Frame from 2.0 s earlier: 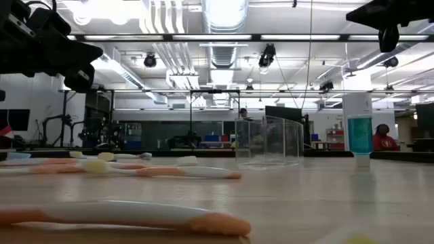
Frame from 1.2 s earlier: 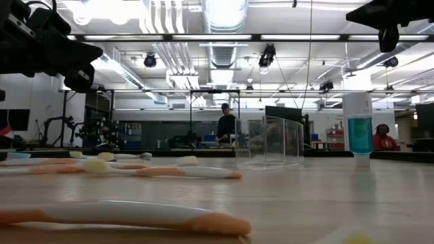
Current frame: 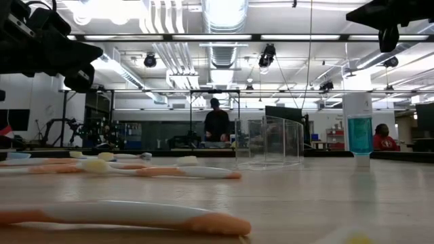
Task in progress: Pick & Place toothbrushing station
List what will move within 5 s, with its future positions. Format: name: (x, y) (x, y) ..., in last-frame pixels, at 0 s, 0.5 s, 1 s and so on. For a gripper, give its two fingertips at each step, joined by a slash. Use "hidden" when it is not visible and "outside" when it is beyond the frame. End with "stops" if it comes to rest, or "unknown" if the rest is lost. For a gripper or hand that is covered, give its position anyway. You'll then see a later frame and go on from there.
robot's right gripper: (346, 18)/(346, 18) (346, 18)/(346, 18) (346, 18)/(346, 18) (346, 18)/(346, 18) (342, 21)/(342, 21) (318, 30)/(318, 30) (327, 42)/(327, 42) (354, 81)/(354, 81) (355, 91)/(358, 94) (356, 99)/(359, 104) (358, 111)/(359, 115)

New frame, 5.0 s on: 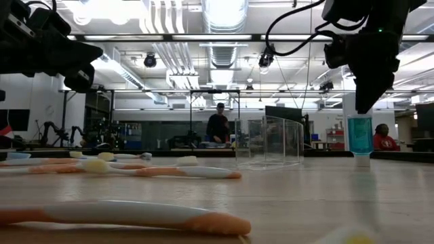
blue mouthwash bottle: (361, 140) (361, 140) (360, 140) (348, 126) (315, 70) (295, 18) hidden hidden hidden (263, 0) (264, 2)
robot's left gripper: (102, 63)/(101, 62) (102, 63)/(101, 62) (102, 63)/(101, 62) (102, 63)/(101, 62) (102, 63)/(101, 62) (102, 63)/(101, 62) (102, 63)/(101, 62) (102, 63)/(101, 62) (102, 63)/(101, 62) (105, 61)/(104, 61) (110, 27)/(109, 27)
robot's right gripper: (358, 111)/(359, 115) (356, 122)/(358, 126) (356, 124)/(357, 127) (351, 118)/(352, 120) (309, 48)/(310, 53) outside outside outside outside outside outside/(275, 1)

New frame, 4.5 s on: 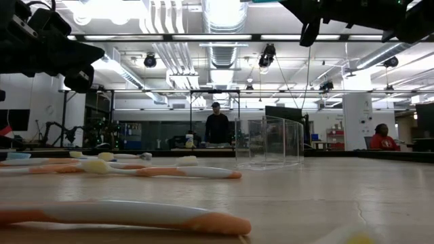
robot's left gripper: (105, 61)/(104, 61) (110, 27)/(109, 27) outside outside outside (213, 17)/(216, 7) (228, 5)/outside (234, 7)/outside (236, 2)/outside (236, 2)/outside outside
robot's right gripper: outside outside/(275, 1) outside/(275, 6) outside/(275, 6) outside/(275, 3) outside/(275, 2) stops

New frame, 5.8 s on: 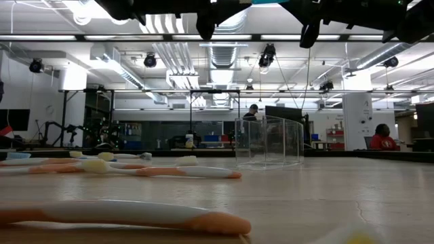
blue mouthwash bottle: (266, 0) (266, 0) (266, 0) (266, 0) (266, 0) (266, 0) (266, 0) (266, 0) (266, 0) (260, 20) (253, 29)
robot's left gripper: (248, 3)/outside (246, 1)/outside (244, 4)/outside (244, 2)/outside (245, 1)/outside (245, 1)/outside (245, 1)/outside (245, 1)/outside (245, 2)/outside (241, 25)/(242, 17) (234, 19)/(236, 11)
robot's right gripper: outside outside outside outside outside outside outside/(274, 4) outside/(274, 11) outside/(274, 9) outside outside

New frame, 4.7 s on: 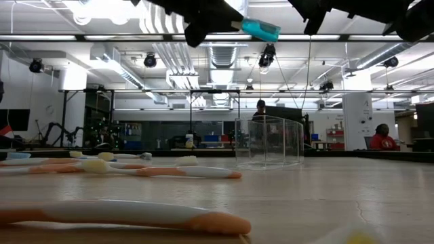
blue mouthwash bottle: (258, 29) (250, 29) (257, 52) (258, 70) (255, 82) (248, 81) (251, 71) (251, 70) (249, 70) stops
robot's left gripper: (236, 26)/(238, 18) (231, 25)/(233, 18) (238, 46)/(240, 40) (241, 63)/(243, 58) (238, 70)/(240, 65) (229, 68)/(228, 64) (235, 56)/(235, 52) (237, 55)/(236, 50) (237, 55)/(237, 50) (230, 58)/(230, 54) (230, 58)/(229, 54)
robot's right gripper: outside outside outside outside outside/(278, 3) (276, 19)/(274, 41) (277, 44)/(275, 60) (277, 62)/(275, 74) (256, 77)/(256, 86) (247, 56)/(248, 67) (251, 43)/(254, 52)

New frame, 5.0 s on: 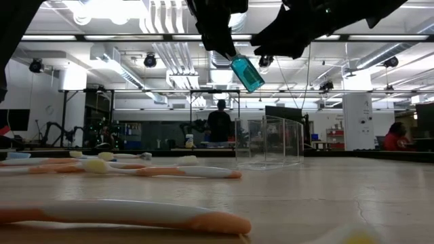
blue mouthwash bottle: (247, 72) (254, 83) (252, 96) (252, 95) (251, 94) (248, 96) (245, 97) (238, 98) stops
clear acrylic toothbrush holder: (269, 143) (269, 143) (269, 143) (269, 143) (267, 143) (258, 143) (249, 143) (245, 143) stops
robot's left gripper: (230, 58)/(229, 54) (238, 71)/(237, 67) (237, 79)/(237, 77) (237, 79)/(237, 76) (237, 78)/(236, 76) (234, 80)/(233, 77) (231, 80)/(230, 77) (222, 83)/(221, 80) stops
robot's right gripper: (251, 43)/(254, 52) (264, 14)/(267, 27) (286, 42)/(294, 53) (306, 106)/(314, 107) (315, 147)/(319, 140) (292, 153)/(301, 148) (264, 140)/(276, 140) (265, 131)/(278, 132) (282, 80)/(297, 85) (293, 47)/(306, 56) (286, 52)/(298, 61)

